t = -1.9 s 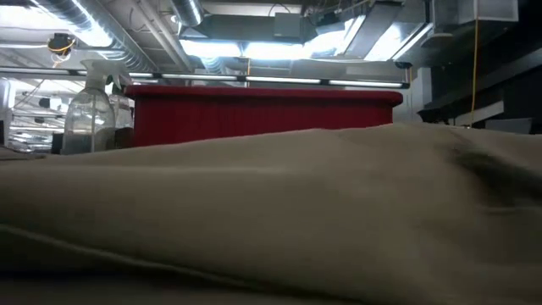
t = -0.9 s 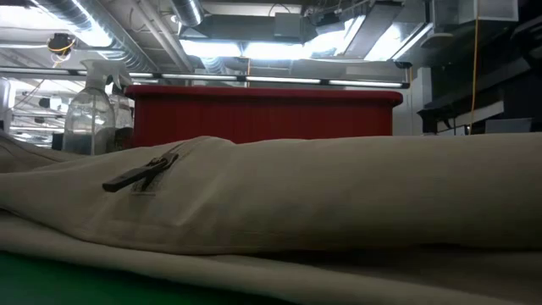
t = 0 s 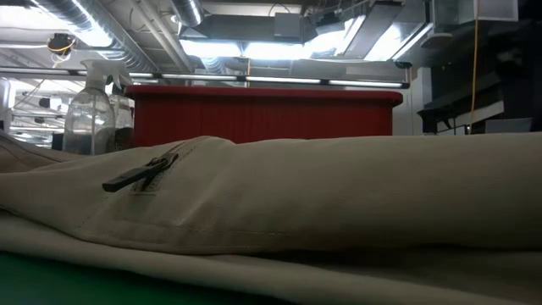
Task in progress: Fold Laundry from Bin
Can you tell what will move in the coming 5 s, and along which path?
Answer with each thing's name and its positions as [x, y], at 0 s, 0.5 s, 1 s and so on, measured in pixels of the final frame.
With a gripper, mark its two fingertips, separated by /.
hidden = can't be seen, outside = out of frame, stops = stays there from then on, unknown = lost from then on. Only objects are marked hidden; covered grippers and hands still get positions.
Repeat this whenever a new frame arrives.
khaki shorts: [282, 212] [283, 211] [284, 210] [285, 209] [292, 202] [317, 180] [313, 192] [309, 203] [314, 197] [318, 191] [320, 184]
left gripper: outside outside outside outside [38, 150]/[25, 155] [163, 152]/[127, 160] [151, 130]/[125, 133] [140, 108]/[123, 106] [130, 88]/[113, 86] [120, 69]/[103, 67] [112, 53]/[95, 51]
right gripper: outside outside outside [456, 162]/[473, 162] [471, 116]/[488, 116] [474, 55]/[491, 55] outside outside outside outside outside

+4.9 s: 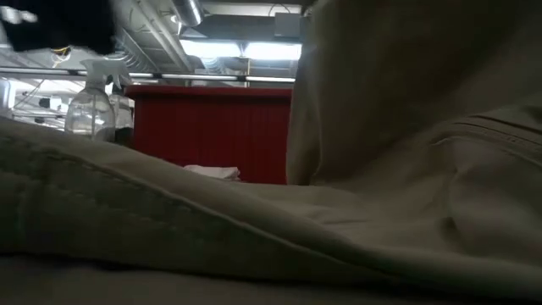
khaki shorts: [322, 186] [310, 177] [299, 167] [286, 159] [271, 152] stops

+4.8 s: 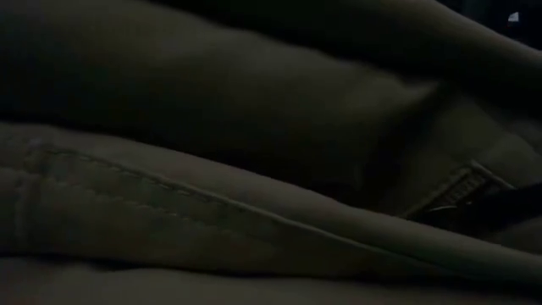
khaki shorts: [269, 154] [269, 154] [269, 154] [257, 163] [247, 165] stops
right gripper: outside outside outside [432, 144]/[466, 144] [429, 144]/[466, 144] [428, 144]/[466, 144] [414, 120]/[466, 117] [386, 77]/[439, 60] [373, 30]/[428, 0] stops

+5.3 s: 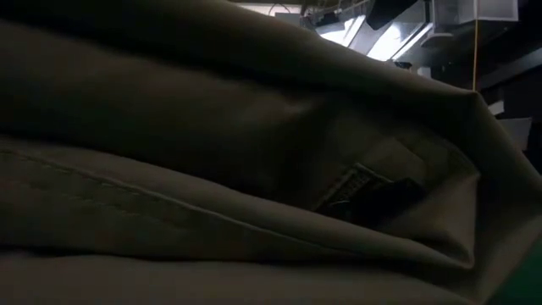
red folded cloth: hidden hidden hidden [250, 17] [261, 17] [260, 15] [250, 13] [220, 13] hidden hidden hidden
right gripper: [374, 30]/[428, 0] [397, 17]/[438, 0] outside outside outside outside outside outside outside outside outside

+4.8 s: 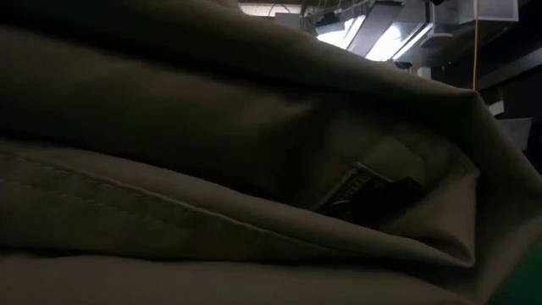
khaki shorts: [246, 165] [246, 165] [247, 173] [247, 176] [247, 176] [248, 193] [250, 213] [250, 210] [250, 206] [250, 202] [229, 191]
white folded cloth: [199, 13] [199, 16] hidden hidden hidden hidden [123, 97] [123, 94] [123, 90] [123, 86] [120, 83]
red folded cloth: hidden hidden hidden hidden hidden hidden [174, 120] [168, 115] [162, 109] [157, 103] hidden
left gripper: outside [246, 34]/[224, 30] [241, 62]/[219, 58] outside outside outside outside outside outside [152, 89]/[127, 89] [150, 118]/[122, 118]
right gripper: outside outside outside outside outside outside [483, 186]/[521, 191] [416, 164]/[453, 169] [350, 141]/[385, 148] [284, 119]/[318, 127] [289, 134]/[323, 140]

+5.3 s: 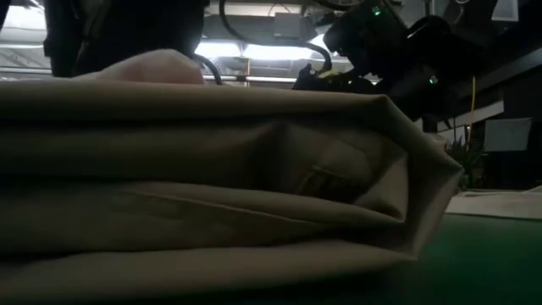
khaki shorts: [216, 185] [218, 191] [218, 191] [218, 204] [159, 199] [120, 189] [122, 186] stops
white folded cloth: [119, 80] [114, 89] [114, 89] [104, 96] [82, 113] [73, 121] stops
red folded cloth: hidden hidden hidden [161, 125] [128, 131] [105, 136] stops
left gripper: [148, 136]/[119, 136] [133, 106]/[107, 103] [163, 68]/[145, 69] [183, 144]/[164, 148] [131, 186]/[113, 189] [72, 144]/[58, 147] [28, 94]/[22, 97] [31, 63]/[21, 65] [103, 60]/[73, 59] [175, 57]/[125, 54] [218, 56]/[156, 50]
right gripper: [292, 144]/[326, 148] [301, 105]/[343, 116] outside outside outside outside outside [318, 54]/[335, 48] [320, 66]/[337, 63] [322, 78]/[339, 79] [324, 85]/[340, 88]

